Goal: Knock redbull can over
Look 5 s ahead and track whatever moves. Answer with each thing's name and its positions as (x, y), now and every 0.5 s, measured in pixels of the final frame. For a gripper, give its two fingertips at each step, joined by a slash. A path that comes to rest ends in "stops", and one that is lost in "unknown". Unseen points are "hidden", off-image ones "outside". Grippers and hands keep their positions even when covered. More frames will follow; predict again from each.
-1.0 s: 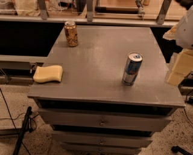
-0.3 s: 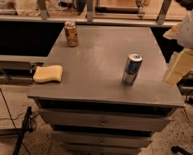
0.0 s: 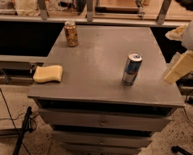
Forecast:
blue and silver Red Bull can: (132, 69) (132, 69) (132, 69) (132, 69) (132, 69) (132, 69) (132, 69) (132, 61) (132, 53) (133, 52) (122, 62)
robot gripper with cream fingers: (163, 81)/(166, 35) (157, 80)/(164, 38) (149, 80)/(160, 41) (142, 80)/(153, 44) (130, 81)/(144, 47) (124, 80)/(138, 52) (122, 73)/(130, 61) (122, 63)/(128, 51) (122, 53)/(127, 42) (121, 54)/(123, 44) (110, 66)/(112, 57)

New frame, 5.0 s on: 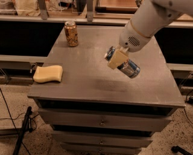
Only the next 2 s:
blue and silver Red Bull can: (122, 62) (123, 72) (131, 70) (137, 68) (137, 75)
robot gripper with cream fingers: (110, 66)/(112, 57) (112, 78)/(114, 68) (120, 78)/(121, 67) (127, 75)/(127, 64) (130, 76)/(129, 62)

